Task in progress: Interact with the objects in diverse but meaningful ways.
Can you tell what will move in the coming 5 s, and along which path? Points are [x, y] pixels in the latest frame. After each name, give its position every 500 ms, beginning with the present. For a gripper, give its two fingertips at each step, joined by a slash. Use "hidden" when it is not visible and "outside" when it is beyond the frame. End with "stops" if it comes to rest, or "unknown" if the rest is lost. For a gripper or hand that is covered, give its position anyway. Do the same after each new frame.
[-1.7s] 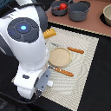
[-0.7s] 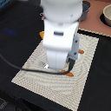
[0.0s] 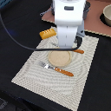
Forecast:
white and blue packet: [67, 39] [65, 32] [63, 23] [63, 14] [64, 6] [66, 1] hidden hidden hidden hidden hidden
gripper: [65, 39]/[65, 33] [63, 31]/[63, 26] [61, 23]/[60, 18] [61, 15]/[60, 11] [63, 6]/[62, 3] outside outside outside outside outside outside

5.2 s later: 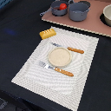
white and blue packet: hidden [57, 0] [58, 6] [58, 7] [58, 7] [58, 7] hidden hidden hidden [58, 7] [58, 7]
gripper: outside outside [60, 0]/outside outside [61, 5]/outside [58, 15]/[53, 7] [55, 23]/[52, 15] [54, 27]/[51, 18] [53, 31]/[50, 22] [51, 36]/[49, 26] [51, 38]/[48, 29]

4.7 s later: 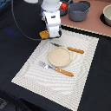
yellow bread loaf: [48, 34] [48, 34] [48, 34] [51, 32] [60, 27] [66, 28] [66, 37] [63, 45] [61, 48] [61, 51] [60, 54]
gripper: [51, 37]/[48, 28] [51, 38]/[47, 29] [51, 36]/[48, 31] [54, 33]/[52, 28] [64, 26]/[60, 22] [70, 27]/[66, 22] [69, 40]/[66, 34] [64, 48]/[62, 41] [63, 49]/[61, 42] [63, 51]/[61, 44] [62, 55]/[61, 48]

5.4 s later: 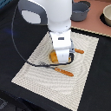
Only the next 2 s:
gripper: [62, 59]/[61, 48] [65, 58]/[65, 46] [67, 48]/[68, 36] [67, 43]/[67, 31] [60, 43]/[61, 31]

